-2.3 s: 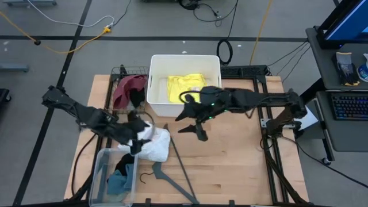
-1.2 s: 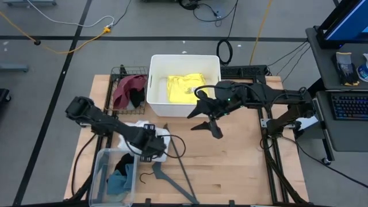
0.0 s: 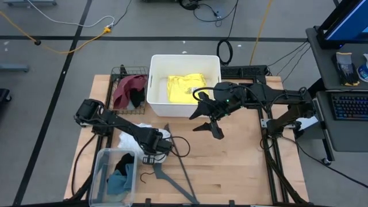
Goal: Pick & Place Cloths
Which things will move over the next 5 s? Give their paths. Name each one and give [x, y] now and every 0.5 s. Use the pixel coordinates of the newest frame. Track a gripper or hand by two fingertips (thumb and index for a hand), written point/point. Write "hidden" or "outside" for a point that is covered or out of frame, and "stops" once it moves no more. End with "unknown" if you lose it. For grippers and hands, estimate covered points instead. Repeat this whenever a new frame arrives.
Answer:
white cloth: [145, 143] [148, 139] [154, 130] [157, 109] [153, 79] [173, 63] [184, 63] [177, 72] [181, 86] stops
robot's left gripper: [152, 146]/[152, 149] [149, 140]/[150, 143] [150, 130]/[150, 132] [149, 110]/[148, 112] [148, 78]/[148, 80] [169, 62]/[170, 64] [180, 56]/[181, 58] [175, 64]/[176, 66] [182, 80]/[183, 81] [185, 86]/[186, 90] [184, 77]/[188, 86]
robot's right gripper: [193, 131]/[190, 120] [193, 131]/[190, 120] [193, 131]/[190, 120] [194, 130]/[190, 120] [207, 121]/[204, 110] [228, 115]/[226, 104] [237, 116]/[234, 105] stops

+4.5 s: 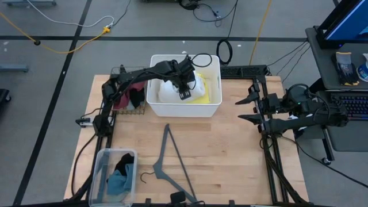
robot's left gripper: [185, 86]/[186, 90] [184, 77]/[188, 86] [175, 71]/[179, 83] [161, 95]/[164, 107] [149, 106]/[151, 117] [138, 106]/[139, 117] [138, 110]/[138, 120] [132, 105]/[135, 112] [138, 113]/[137, 124] [143, 118]/[141, 131] [145, 119]/[143, 131]
robot's right gripper: [238, 116]/[235, 104] [238, 116]/[235, 105] [235, 119]/[232, 108] [235, 120]/[232, 109] [236, 122]/[233, 112] [239, 120]/[237, 111] [244, 124]/[241, 115] [240, 127]/[237, 119] [233, 130]/[231, 122] stops

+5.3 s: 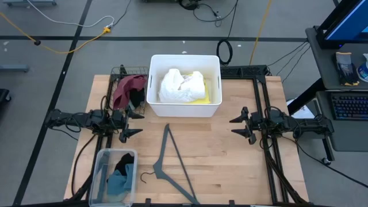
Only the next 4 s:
gloved human hand: outside outside outside outside outside [359, 132]/[343, 129] [352, 127]/[336, 125] stops

